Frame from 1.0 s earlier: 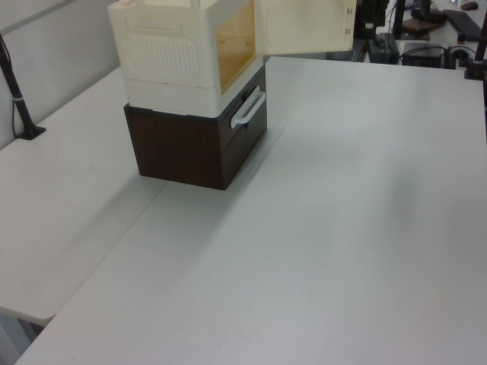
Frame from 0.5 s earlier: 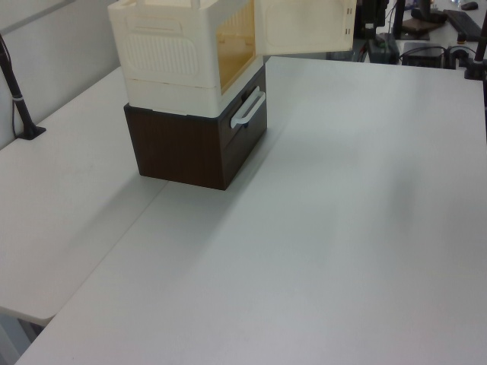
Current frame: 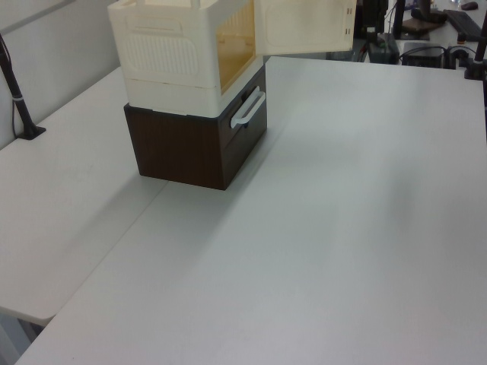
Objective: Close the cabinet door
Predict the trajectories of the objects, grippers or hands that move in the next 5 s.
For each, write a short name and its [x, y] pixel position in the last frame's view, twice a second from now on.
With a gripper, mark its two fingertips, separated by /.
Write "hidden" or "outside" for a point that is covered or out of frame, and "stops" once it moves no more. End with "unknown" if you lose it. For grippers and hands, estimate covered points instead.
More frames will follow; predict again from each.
cream cabinet door: [306, 23] [306, 23] [306, 23] [306, 23] [306, 23] [306, 24] [302, 31] [280, 41] [256, 44] [237, 44] [237, 44]
gripper: [379, 33]/[373, 42] [381, 28]/[380, 32] outside outside outside outside/[340, 1] [330, 22]/[329, 22] [309, 41]/[308, 42] [272, 44]/[272, 46] [247, 47]/[246, 48] [247, 44]/[245, 46]

